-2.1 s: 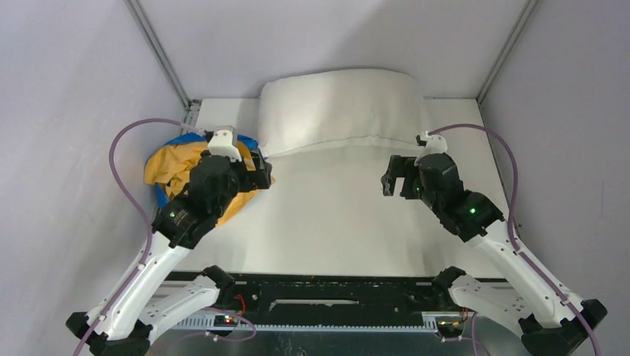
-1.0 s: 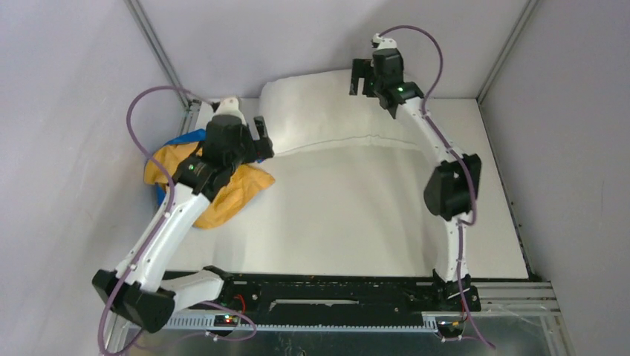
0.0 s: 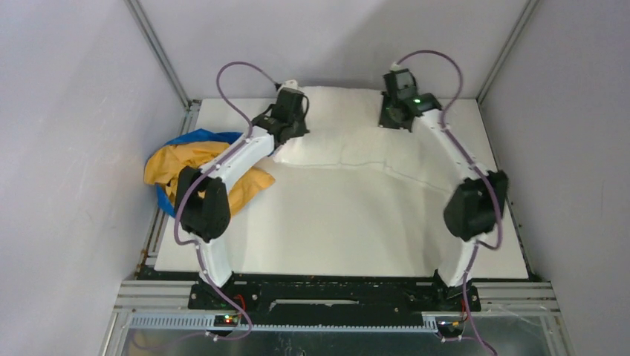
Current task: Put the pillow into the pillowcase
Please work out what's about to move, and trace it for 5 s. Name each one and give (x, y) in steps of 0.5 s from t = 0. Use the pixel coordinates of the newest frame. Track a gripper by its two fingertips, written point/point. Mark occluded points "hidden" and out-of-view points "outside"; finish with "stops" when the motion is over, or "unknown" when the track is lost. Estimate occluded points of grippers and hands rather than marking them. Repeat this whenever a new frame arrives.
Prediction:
white pillow: (365, 135) (416, 189) (428, 197) (428, 197) (428, 197) (428, 197) (429, 197) (437, 198) (443, 200) stops
yellow and blue pillowcase: (205, 176) (205, 176) (205, 176) (205, 176) (214, 178) (259, 187) (258, 192) (262, 193) (266, 195) (262, 194) (247, 188)
robot's left gripper: (302, 128)/(302, 128) (354, 165)/(356, 165) (285, 155)/(309, 149) (239, 184)/(260, 173) (258, 182)/(258, 182) (292, 217)/(292, 217) (274, 222)/(281, 221) (258, 162)/(279, 155) (293, 144)/(316, 146) (292, 153)/(292, 153) (213, 101)/(213, 101)
robot's right gripper: (386, 123)/(386, 123) (431, 161)/(446, 166) (382, 150)/(414, 151) (353, 165)/(382, 160) (364, 163)/(393, 160) (344, 154)/(371, 148) (299, 173)/(322, 159) (325, 185)/(344, 179) (347, 179)/(353, 178) (339, 181)/(350, 179) (300, 200)/(322, 189)

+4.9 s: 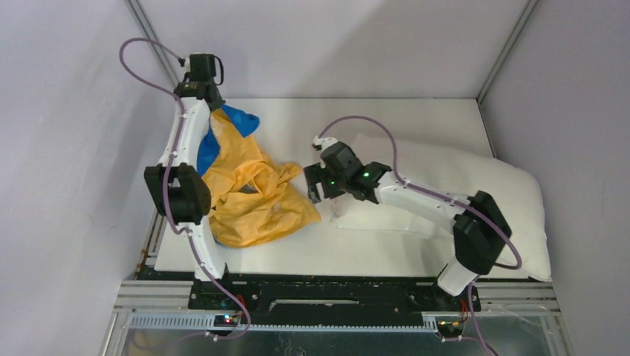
white pillow: (443, 200) (446, 200) (443, 200) (443, 200) (443, 200) (443, 200) (443, 200) (443, 200) (442, 200) (436, 199) (425, 198)
yellow and blue pillowcase: (247, 189) (245, 185) (258, 158) (273, 131) (290, 140) (307, 161) (318, 179) (314, 188) (314, 188) (307, 187) (291, 185)
robot's left gripper: (211, 107)/(211, 107) (216, 106)/(216, 106) (188, 86)/(188, 86) (151, 70)/(151, 70) (86, 64)/(86, 64) (69, 72)/(69, 72) (212, 102)/(228, 94) (246, 142)/(270, 132) (269, 189)/(292, 181) (264, 185)/(264, 185) (242, 178)/(242, 178)
robot's right gripper: (309, 195)/(331, 186) (295, 208)/(311, 199) (328, 141)/(328, 141) (402, 83)/(402, 83) (447, 72)/(447, 72) (542, 71)/(542, 71) (389, 97)/(403, 98) (384, 132)/(416, 132) (393, 172)/(424, 172) (383, 168)/(384, 168) (357, 156)/(377, 153)

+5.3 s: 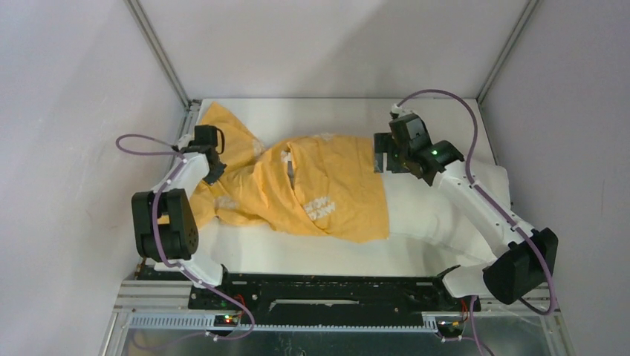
white pillow: (418, 198) (418, 198) (418, 198) (418, 198) (418, 198) (418, 198) (418, 198) (428, 195) (441, 189) (456, 186) (462, 171)
yellow and blue pillowcase: (282, 184) (278, 183) (274, 183) (271, 183) (260, 183) (250, 183) (249, 183) (251, 183) (265, 181) (275, 180) (277, 182)
robot's left gripper: (215, 179)/(215, 179) (224, 165)/(244, 154) (312, 147)/(342, 147) (356, 160)/(384, 167) (313, 166)/(313, 166) (281, 185)/(281, 185) (274, 184)/(274, 184) (270, 184)/(270, 184) (333, 181)/(333, 181) (353, 200)/(353, 200) (351, 208)/(351, 208)
robot's right gripper: (378, 164)/(404, 163) (380, 166)/(403, 165) (395, 159)/(421, 162) (409, 173)/(434, 179) (420, 170)/(431, 174) (382, 165)/(411, 164) (333, 182)/(360, 171) (372, 166)/(372, 166) (417, 150)/(417, 150) (438, 139)/(438, 139) (462, 117)/(463, 117)

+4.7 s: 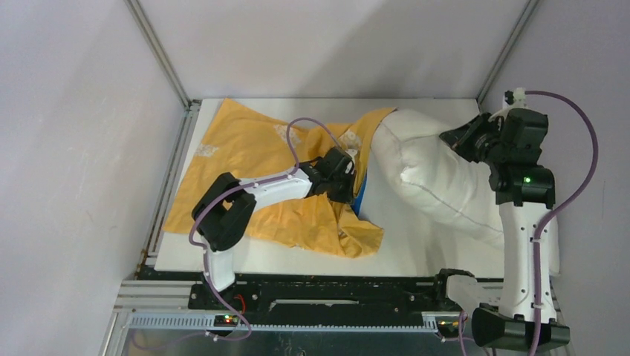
white pillow: (464, 186) (461, 161) (460, 161) (445, 173) (436, 186) (445, 180) (452, 175) (454, 173) (454, 174) (441, 179) (440, 178)
robot's left gripper: (354, 203)/(354, 203) (355, 210)/(355, 210) (358, 204)/(376, 209) (309, 197)/(325, 197) (286, 192)/(292, 189) (268, 198)/(284, 193) (304, 209)/(322, 212) (327, 240)/(334, 243) (349, 258)/(354, 262) (312, 193)/(327, 194) (308, 188)/(319, 189)
robot's right gripper: (445, 134)/(445, 135) (463, 114)/(464, 114) (460, 115)/(460, 116) (423, 129)/(423, 130) (395, 149)/(395, 149) (416, 143)/(416, 143) (427, 138)/(427, 138) (433, 135)/(433, 136) (434, 135)/(434, 135) (410, 144)/(410, 144) (410, 143)/(410, 143)

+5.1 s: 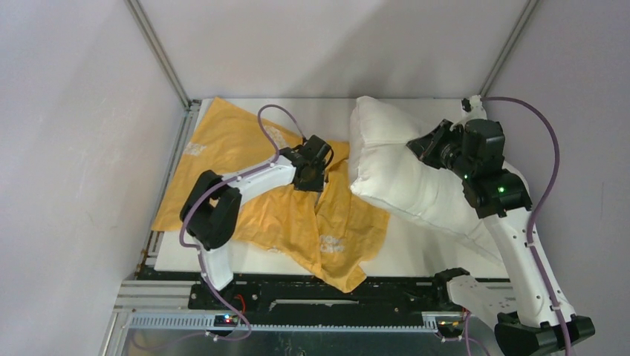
white pillow: (440, 178) (420, 190) (419, 207) (417, 207) (418, 209) (415, 215) (415, 205) stops
robot's left gripper: (307, 189)/(318, 190) (308, 181)/(308, 181) (305, 163)/(305, 163) (307, 168)/(307, 168) (304, 166)/(304, 166) (301, 160)/(301, 160) (320, 182)/(320, 182) (312, 193)/(312, 193) (312, 199)/(312, 199) (299, 216)/(299, 215) (284, 197)/(300, 195)
robot's right gripper: (410, 143)/(410, 143) (379, 160)/(380, 160) (356, 197)/(363, 197) (325, 160)/(351, 146) (341, 179)/(341, 178) (334, 201)/(334, 201) (339, 165)/(339, 165) (342, 162)/(343, 162) (344, 158)/(345, 158) (348, 152)/(348, 152) (330, 154)/(341, 153)

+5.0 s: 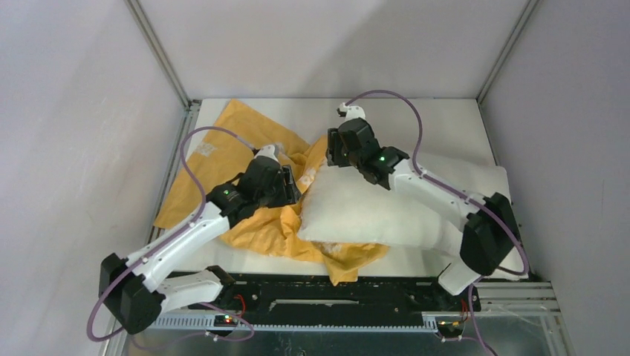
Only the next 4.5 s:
white pillow: (411, 203) (410, 202) (410, 201) (410, 200) (404, 201) (403, 201) (402, 202) (400, 203) stops
robot's left gripper: (283, 196)/(299, 194) (284, 200)/(299, 197) (292, 205)/(292, 205) (301, 207)/(301, 207) (313, 189)/(313, 189) (317, 190)/(317, 190) (306, 199)/(324, 198) (305, 142)/(327, 142) (324, 146)/(324, 146) (347, 131)/(347, 131)
robot's right gripper: (328, 153)/(341, 152) (307, 181)/(329, 167) (311, 224)/(326, 207) (326, 193)/(326, 193) (306, 209)/(320, 205) (340, 170)/(364, 166) (350, 185)/(350, 185) (350, 182)/(350, 182) (351, 183)/(351, 183) (340, 179)/(340, 179)

